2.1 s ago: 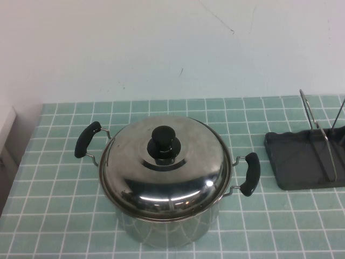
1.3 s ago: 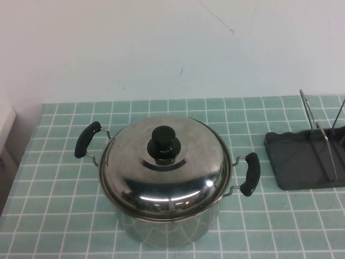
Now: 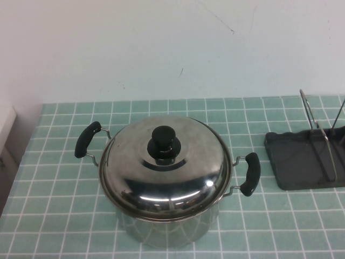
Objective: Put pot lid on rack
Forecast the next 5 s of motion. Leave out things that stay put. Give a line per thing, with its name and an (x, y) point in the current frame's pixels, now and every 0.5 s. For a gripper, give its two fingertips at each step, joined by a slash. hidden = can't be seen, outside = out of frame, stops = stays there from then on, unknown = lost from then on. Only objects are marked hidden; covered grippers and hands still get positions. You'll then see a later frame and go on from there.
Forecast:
steel pot lid with black knob: (165, 166) (165, 166) (165, 166) (165, 166) (165, 166) (165, 166) (172, 153) (184, 130) (249, 110) (310, 114) (338, 101)
left gripper: outside outside outside outside outside (119, 105)/(143, 122) (150, 102)/(179, 105) (153, 75)/(179, 80) (214, 30)/(244, 43) (293, 9)/(327, 32) (305, 28)/(342, 40)

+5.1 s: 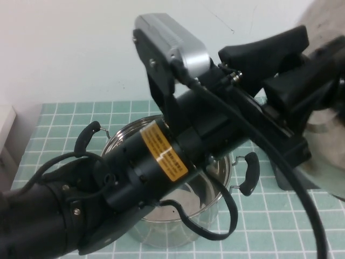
steel pot lid with black knob: (343, 97) hidden (336, 84) (328, 103) (328, 112) (330, 115) stops
black rack with wire supports: (312, 154) (312, 154) (312, 154) (309, 157) (307, 159) stops
left gripper: (304, 33)/(342, 42) (311, 110)/(342, 132) (210, 144)/(230, 150) (198, 168)/(216, 174) (181, 169)/(199, 177) (142, 159)/(160, 172) (88, 151)/(113, 173) (28, 175)/(60, 194) (10, 211)/(36, 208) (23, 226)/(48, 223) outside
right gripper: outside outside (315, 67)/(327, 65) (313, 77)/(325, 74) (317, 74)/(328, 70) (326, 59)/(337, 51) (334, 46)/(343, 37) outside outside outside outside

